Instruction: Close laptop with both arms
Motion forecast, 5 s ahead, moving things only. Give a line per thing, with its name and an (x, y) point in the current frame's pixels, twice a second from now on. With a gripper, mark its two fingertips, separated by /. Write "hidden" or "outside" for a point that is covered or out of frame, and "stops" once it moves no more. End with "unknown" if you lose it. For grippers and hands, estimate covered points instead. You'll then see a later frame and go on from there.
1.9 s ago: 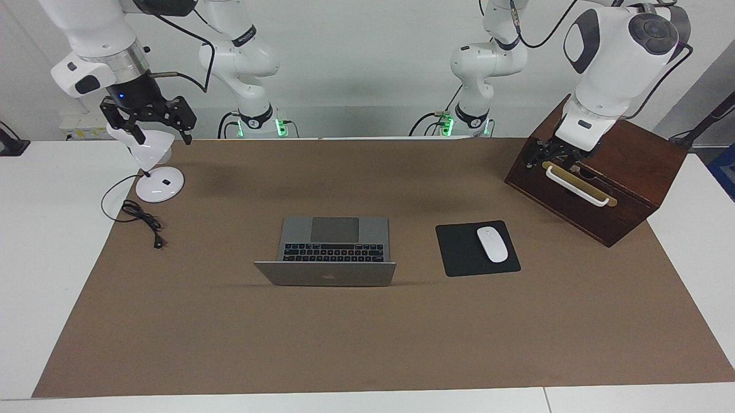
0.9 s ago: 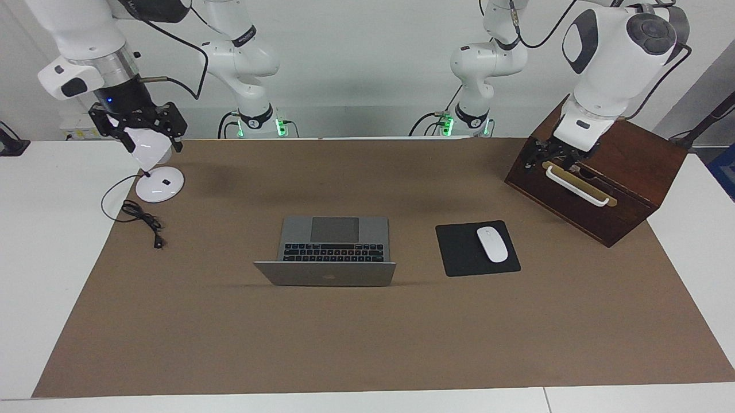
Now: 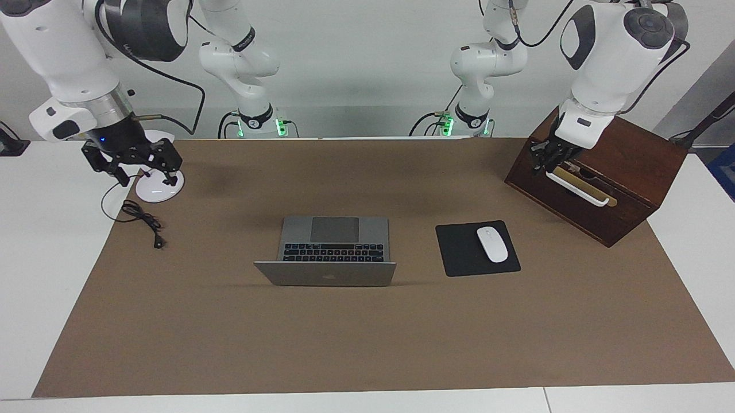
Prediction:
robot's left gripper: (535, 172)/(549, 169) (521, 171)/(521, 171) (484, 189)/(484, 189) (453, 202)/(453, 202) (427, 211)/(427, 211) (399, 217)/(398, 217) (382, 223)/(382, 223) stops
robot's right gripper: (127, 184)/(172, 184) (114, 209)/(162, 209) (116, 244)/(167, 243) (154, 276)/(205, 277) (206, 280)/(255, 281) (250, 293)/(266, 293) (287, 283)/(287, 283) (311, 278)/(312, 278) (309, 283)/(310, 283) (315, 287)/(315, 287) (317, 285)/(317, 285)

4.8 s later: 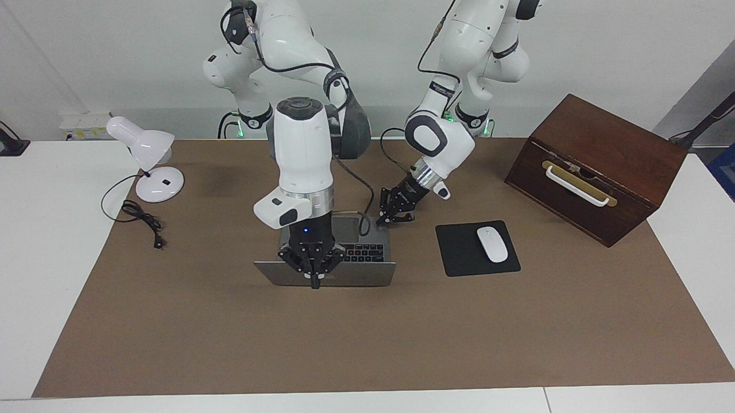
robot's right gripper: (315, 287)/(316, 287) (318, 284)/(318, 284) (322, 278)/(322, 278) (322, 265)/(323, 265) (320, 255)/(321, 255) (323, 250)/(323, 250) (326, 248)/(327, 248) stops

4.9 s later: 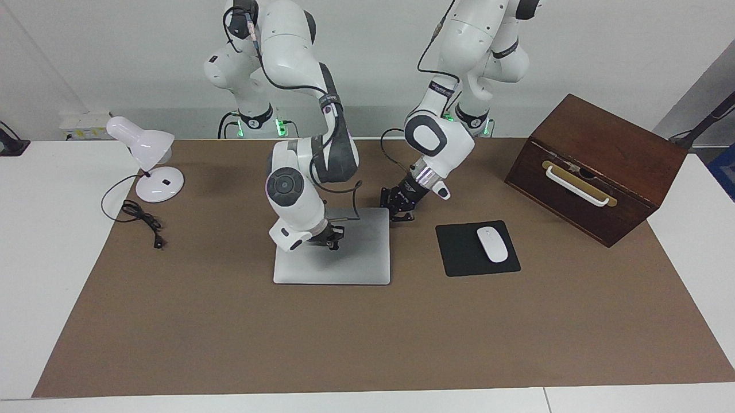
robot's left gripper: (379, 226)/(379, 225) (379, 226)/(379, 225) (379, 226)/(379, 225) (379, 226)/(379, 225) (379, 226)/(379, 225) (380, 226)/(379, 225) (385, 228)/(385, 228) (399, 236)/(399, 236) (412, 245)/(412, 245) (440, 259)/(440, 258) (451, 273)/(451, 272)
robot's right gripper: (326, 243)/(326, 243) (326, 242)/(326, 242) (325, 242)/(326, 242) (326, 241)/(326, 241) (327, 237)/(328, 237) (316, 232)/(316, 232) (299, 230)/(300, 230) (277, 228)/(278, 228) (248, 224)/(248, 224) (212, 218)/(212, 218) (154, 201)/(167, 201)

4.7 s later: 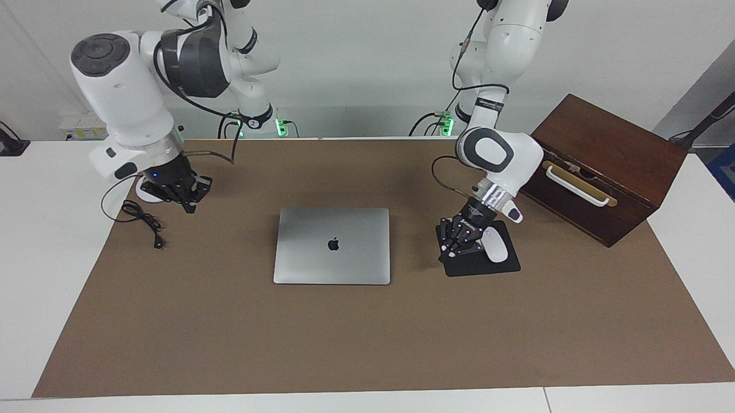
robot's left gripper: (444, 262)/(444, 262) (451, 276)/(451, 276) (469, 267)/(469, 267) (502, 237)/(502, 237) (512, 217)/(516, 211) (523, 196)/(538, 181) (527, 178)/(557, 170) (528, 177)/(559, 170) (529, 175)/(560, 168) (530, 170)/(562, 164) (522, 167)/(555, 161)
robot's right gripper: (191, 211)/(191, 211) (140, 192)/(168, 191) (117, 170)/(165, 168) (106, 161)/(154, 160) (111, 156)/(155, 156) (112, 153)/(156, 154) (112, 147)/(156, 148) (116, 144)/(160, 144) stops

